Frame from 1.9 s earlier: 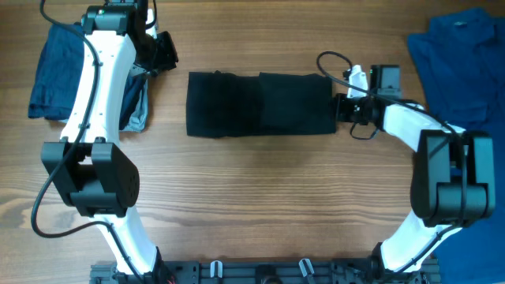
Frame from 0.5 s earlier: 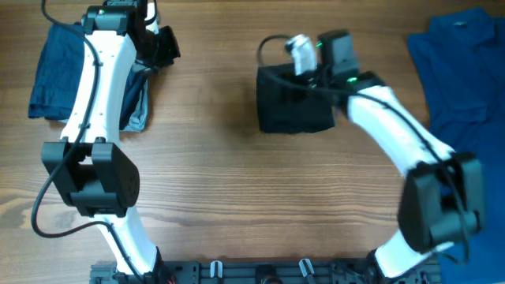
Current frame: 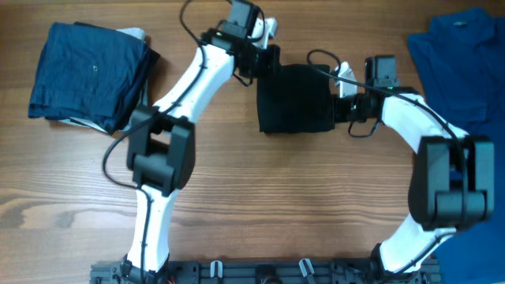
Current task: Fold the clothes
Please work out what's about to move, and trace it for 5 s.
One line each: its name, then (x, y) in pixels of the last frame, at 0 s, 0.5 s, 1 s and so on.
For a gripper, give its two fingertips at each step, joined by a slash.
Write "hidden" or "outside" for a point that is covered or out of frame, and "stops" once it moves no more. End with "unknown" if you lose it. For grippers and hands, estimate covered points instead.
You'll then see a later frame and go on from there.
black garment: (295, 100) (295, 100) (295, 100) (295, 100) (295, 100) (295, 100) (293, 99) (282, 92) (248, 85) (176, 78) (105, 71)
robot's left gripper: (282, 67)/(282, 67) (280, 58)/(280, 58) (280, 88)/(280, 88) (281, 86)/(281, 86) (284, 130)/(284, 130) (239, 49)/(278, 52) (257, 97)/(290, 99) (275, 103)/(276, 103) (237, 59)/(239, 59) (74, 6)/(75, 5) (71, 70)/(72, 68)
robot's right gripper: (315, 112)/(315, 112) (315, 111)/(315, 111) (308, 87)/(308, 87) (318, 78)/(319, 78) (329, 106)/(330, 106) (373, 88)/(401, 102) (375, 81)/(404, 94) stops

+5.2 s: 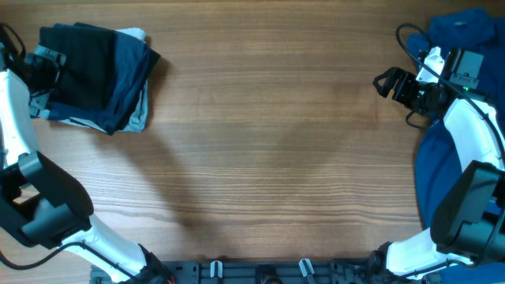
robot's left gripper: (51, 102)/(65, 65) (57, 65)/(57, 65) (38, 27)/(38, 27) (81, 40)/(82, 37) (151, 14)/(155, 6) (189, 29)/(213, 6) (189, 29)/(213, 6) (189, 29)/(213, 6) (189, 29)/(213, 6) (189, 29)/(213, 6) (106, 75)/(144, 42)
robot's right gripper: (375, 81)/(404, 94) (375, 81)/(404, 94) (375, 81)/(404, 94) (375, 81)/(404, 94) (375, 81)/(404, 94) (376, 80)/(404, 94) (390, 197)/(461, 155) (356, 150)/(406, 132) (352, 147)/(392, 142) stops

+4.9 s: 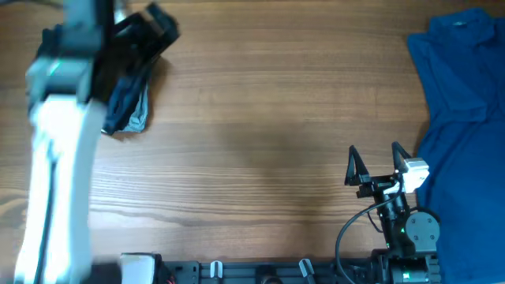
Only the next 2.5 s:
robot's left gripper: (143, 54)/(176, 25) (97, 177)/(128, 151) (122, 159)/(149, 142) (125, 156)/(163, 150) (127, 153)/(168, 151) (127, 153)/(168, 151)

